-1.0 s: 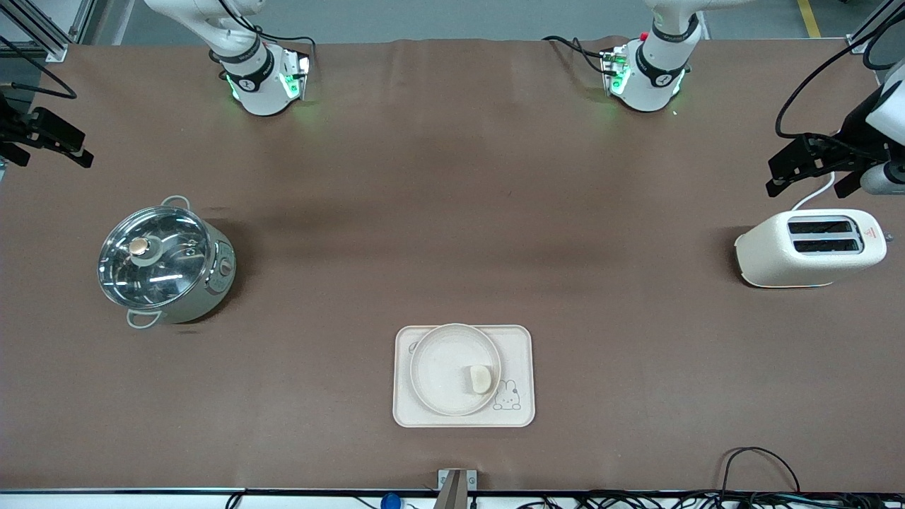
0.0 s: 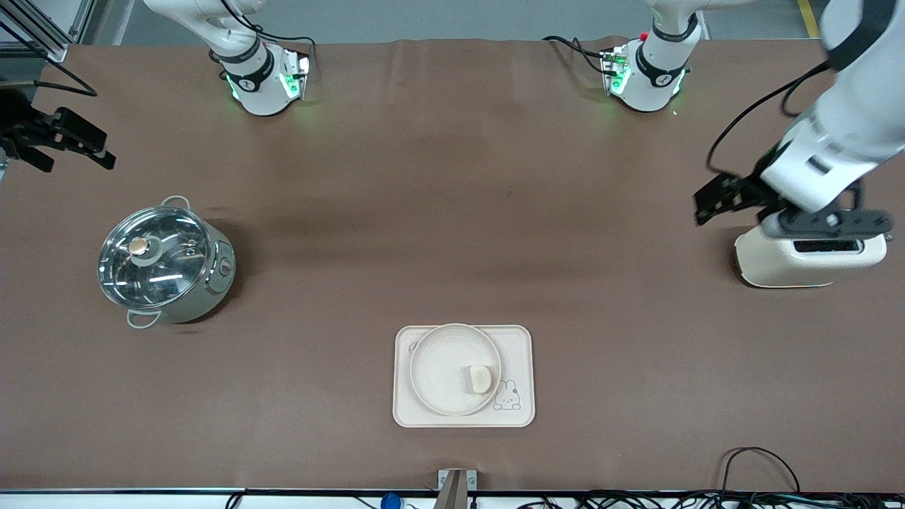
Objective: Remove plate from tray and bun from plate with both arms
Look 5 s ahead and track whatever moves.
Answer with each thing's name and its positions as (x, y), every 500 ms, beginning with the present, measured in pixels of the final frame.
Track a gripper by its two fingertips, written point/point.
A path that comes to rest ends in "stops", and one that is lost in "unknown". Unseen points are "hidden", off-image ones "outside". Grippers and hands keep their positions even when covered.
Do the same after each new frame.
round cream plate: (455, 369) (455, 369) (455, 369) (455, 369) (455, 369) (455, 369) (462, 375) (479, 350) (466, 299) (455, 276) (453, 273)
small pale bun: (479, 379) (479, 379) (479, 379) (479, 379) (479, 379) (479, 379) (487, 386) (504, 360) (492, 305) hidden hidden
robot's left gripper: (699, 221)/(755, 222) (544, 316)/(588, 313) (487, 348)/(526, 354) (465, 350)/(503, 361) (469, 364)/(508, 377) (474, 369)/(514, 381) (509, 362)/(554, 371) (540, 304)/(590, 308) (522, 262)/(569, 256) (476, 252)/(515, 246) (461, 282)/(499, 278)
robot's right gripper: (54, 168)/(112, 165) (136, 261)/(181, 257) (256, 321)/(294, 321) (340, 343)/(372, 350) (391, 355)/(422, 365) (407, 363)/(430, 370) (423, 371)/(425, 372) (443, 353)/(445, 354) (420, 298)/(423, 297) (416, 274)/(421, 273) (376, 288)/(405, 289)

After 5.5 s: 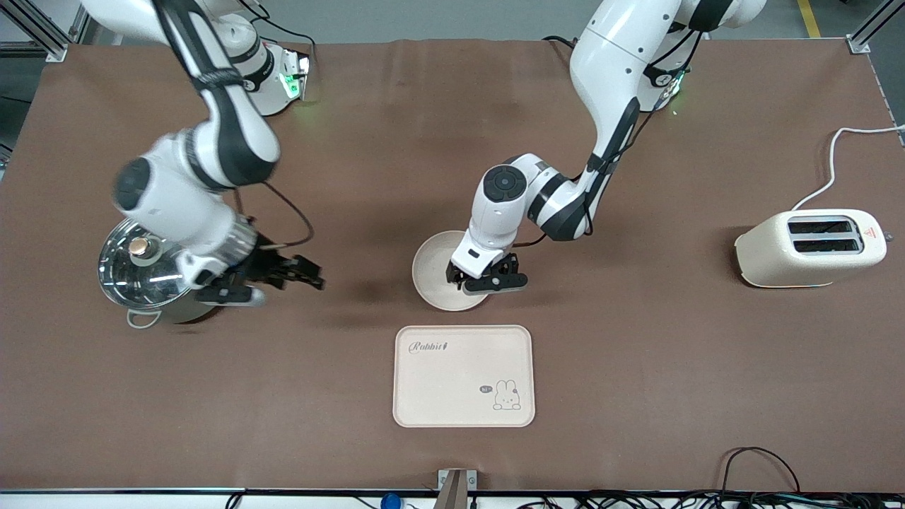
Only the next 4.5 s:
robot's left gripper: (458, 286)/(495, 283) (456, 282)/(492, 279) (450, 278)/(486, 275) (457, 278)/(477, 277) (484, 275)/(488, 274) (611, 290)/(616, 291) (618, 291)/(634, 292) (615, 294)/(652, 296) (657, 290)/(703, 293) (740, 213)/(801, 215)
robot's right gripper: (285, 286)/(322, 286) (125, 230)/(173, 231) (16, 162)/(77, 170) (14, 165)/(77, 170) (22, 167)/(85, 171) (23, 168)/(86, 172) (26, 169)/(89, 173) stops

